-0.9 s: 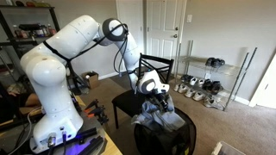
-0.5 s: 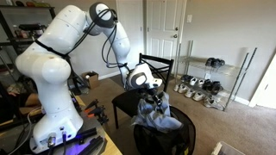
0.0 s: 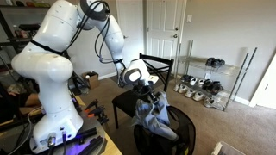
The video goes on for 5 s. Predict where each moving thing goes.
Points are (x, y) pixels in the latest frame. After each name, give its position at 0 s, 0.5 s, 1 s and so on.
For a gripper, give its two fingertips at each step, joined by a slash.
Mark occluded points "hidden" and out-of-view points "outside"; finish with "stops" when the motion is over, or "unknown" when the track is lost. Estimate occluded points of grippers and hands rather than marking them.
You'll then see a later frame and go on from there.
grey garment: (154, 115) (158, 119) (160, 119) (160, 119) (160, 119) (160, 119) (160, 119) (160, 119) (161, 119) (162, 120) (163, 122)
gripper: (156, 105)/(156, 104) (156, 107)/(155, 105) (156, 107)/(154, 105) (151, 104)/(148, 99) (149, 99)/(145, 95) (155, 99)/(150, 96) (150, 103)/(143, 101) (157, 103)/(151, 101) (163, 105)/(157, 103) (166, 108)/(162, 106) (174, 107)/(174, 107)

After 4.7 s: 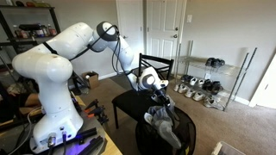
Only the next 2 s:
gripper: (169, 108)/(167, 107) (175, 107)/(174, 107) (169, 108)/(166, 106) stops

